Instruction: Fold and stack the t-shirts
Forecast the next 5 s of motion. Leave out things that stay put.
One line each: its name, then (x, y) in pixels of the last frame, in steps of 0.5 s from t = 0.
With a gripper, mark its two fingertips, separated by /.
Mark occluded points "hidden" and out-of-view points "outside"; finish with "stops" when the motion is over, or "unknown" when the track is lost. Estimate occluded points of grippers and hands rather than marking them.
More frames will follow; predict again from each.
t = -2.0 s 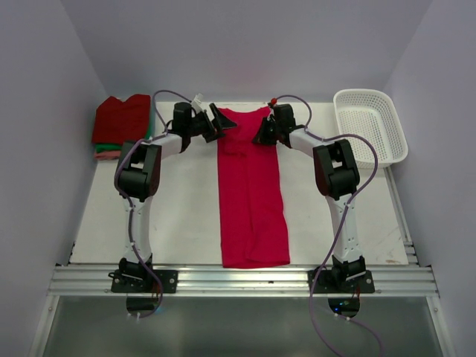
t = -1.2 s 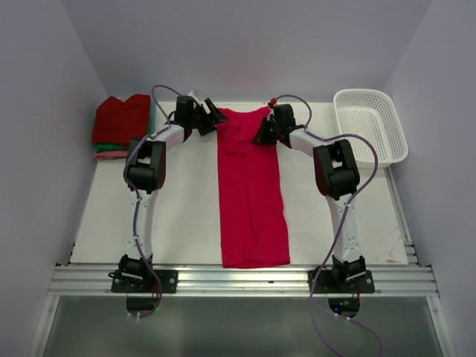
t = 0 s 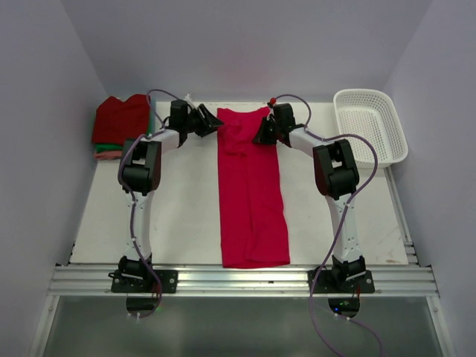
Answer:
robot's left gripper: (217, 128)/(223, 124) (220, 132)/(224, 129) (222, 131)/(222, 131) (217, 120)/(217, 120) (210, 115)/(221, 106) (223, 116)/(226, 113) (236, 132)/(236, 132) (232, 144)/(232, 144) (223, 104)/(223, 104) (211, 215)/(216, 215) (209, 255)/(217, 253)
robot's right gripper: (254, 142)/(254, 142) (254, 142)/(254, 142) (254, 142)/(254, 142) (254, 142)/(254, 142) (254, 142)/(254, 142) (254, 142)/(254, 142) (254, 142)/(254, 142) (254, 142)/(254, 142) (260, 134)/(261, 134) (268, 199)/(282, 198) (285, 243)/(298, 246)

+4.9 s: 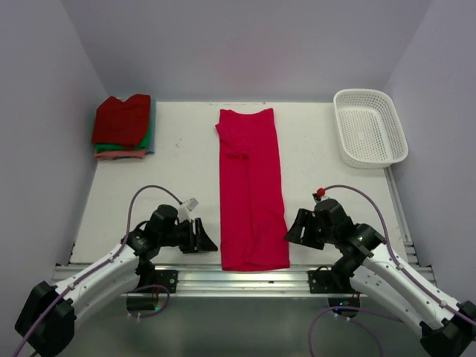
crimson t-shirt: (251, 193) (251, 193) (251, 193) (251, 190) (250, 177) (250, 168) (249, 163) stops
robot's left gripper: (210, 249)/(217, 248) (219, 264)/(228, 263) (227, 264)/(227, 264) (232, 262)/(232, 262) (227, 235)/(227, 235) (222, 201)/(222, 201) (225, 168)/(225, 168) (194, 115)/(214, 110) (205, 184)/(221, 181) (210, 200)/(224, 197) (222, 199)/(229, 198)
robot's right gripper: (285, 238)/(298, 241) (285, 260)/(297, 265) (288, 265)/(288, 265) (287, 254)/(287, 254) (288, 229)/(288, 229) (281, 192)/(281, 192) (276, 161)/(276, 161) (272, 120)/(290, 123) (278, 167)/(293, 169) (272, 197)/(285, 201) (276, 199)/(279, 200)

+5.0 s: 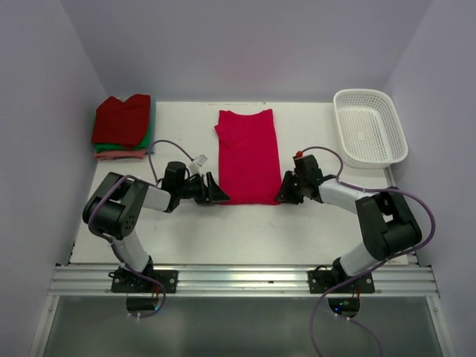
crimson t-shirt: (248, 159) (249, 161) (248, 191) (247, 196) (247, 187) (247, 178) (247, 178) (247, 178) (246, 176) (243, 179) (217, 155)
robot's left gripper: (222, 199)/(229, 198) (224, 202)/(224, 202) (223, 236)/(223, 236) (216, 227)/(216, 227) (216, 181)/(216, 181) (199, 159)/(219, 154) (199, 161)/(218, 157) (203, 194)/(219, 188) (220, 179)/(232, 172) (240, 177)/(240, 177) (220, 147)/(221, 146)
robot's right gripper: (275, 199)/(279, 200) (278, 202)/(278, 202) (281, 220)/(281, 220) (289, 221)/(289, 221) (277, 176)/(277, 176) (260, 142)/(279, 144) (270, 146)/(292, 148) (258, 176)/(258, 176) (255, 182)/(255, 182) stops

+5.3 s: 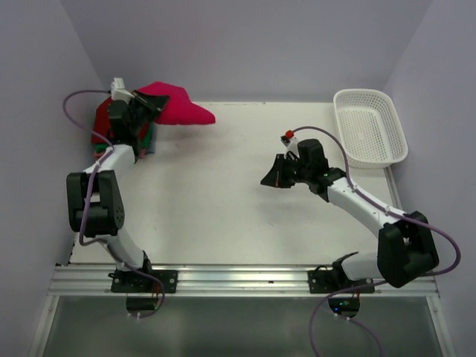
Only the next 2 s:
crimson t-shirt: (173, 106) (150, 110) (128, 114) (126, 120) (126, 120)
robot's left gripper: (167, 98)/(168, 97) (106, 78)/(106, 78) (124, 124)/(125, 122) (111, 110)/(115, 94) (169, 171)/(182, 168)
robot's right gripper: (262, 182)/(262, 182) (271, 195)/(271, 195) (273, 196)/(273, 196) (268, 198)/(279, 198) (266, 200)/(285, 197)

